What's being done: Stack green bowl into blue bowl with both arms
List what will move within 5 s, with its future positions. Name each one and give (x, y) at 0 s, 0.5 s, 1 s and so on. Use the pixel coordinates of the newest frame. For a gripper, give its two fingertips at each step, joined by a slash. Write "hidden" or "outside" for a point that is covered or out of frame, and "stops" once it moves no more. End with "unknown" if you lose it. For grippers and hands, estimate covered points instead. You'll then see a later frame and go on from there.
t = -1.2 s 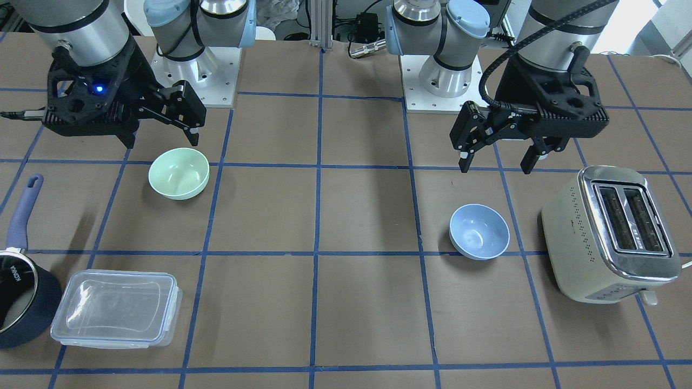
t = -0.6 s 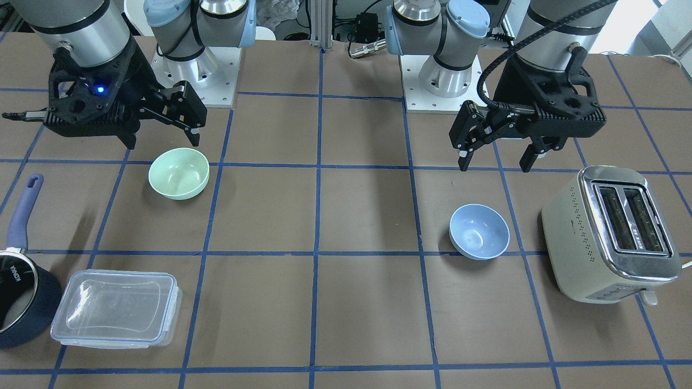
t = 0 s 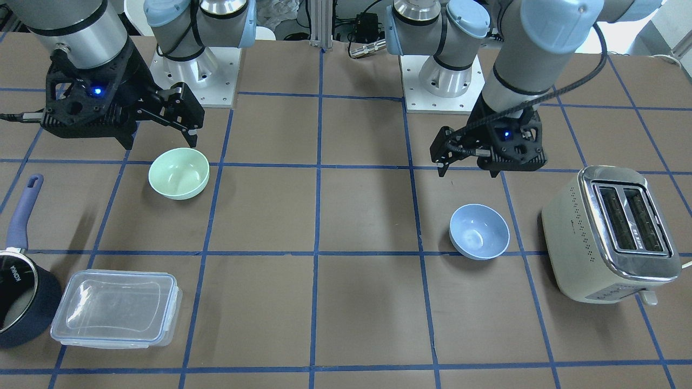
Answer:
green bowl: (178, 174) (178, 174) (178, 174) (178, 174) (178, 174) (178, 174) (178, 174) (178, 174) (179, 176) (181, 185) (229, 196)
blue bowl: (479, 231) (479, 231) (479, 231) (467, 229) (414, 219) (361, 210) (339, 211) (327, 216) (319, 219) stops
robot's left gripper: (490, 173)/(442, 173) (472, 206)/(431, 207) (472, 223)/(434, 225) (459, 235)/(442, 235) (429, 235)/(427, 235) (332, 218)/(330, 219) (297, 214)/(295, 215) (303, 220)/(285, 221) (370, 203)/(322, 198) (476, 174)/(422, 166) (515, 155)/(458, 147)
robot's right gripper: (192, 143)/(135, 145) (192, 143)/(135, 145) (193, 143)/(135, 145) (192, 143)/(135, 144) (185, 146)/(130, 147) (159, 156)/(111, 157) (144, 170)/(102, 170) (165, 178)/(130, 178) (160, 177)/(147, 177) (158, 185)/(156, 185) (192, 201)/(190, 201)

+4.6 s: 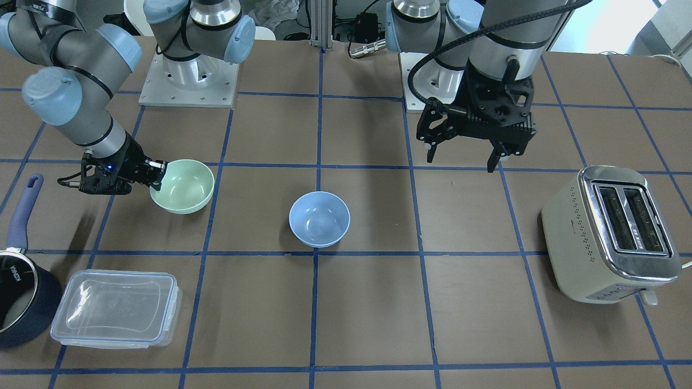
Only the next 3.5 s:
green bowl: (182, 186) (236, 198) (286, 206) (317, 209) (319, 216) stops
robot's left gripper: (484, 170)/(430, 161) (517, 154)/(460, 146) stops
robot's right gripper: (160, 186)/(158, 186) (200, 203)/(198, 203) (265, 202)/(263, 202) (289, 208)/(288, 208) (296, 214)/(283, 214) (285, 210)/(242, 209) (220, 170)/(166, 169) (167, 144)/(109, 144)

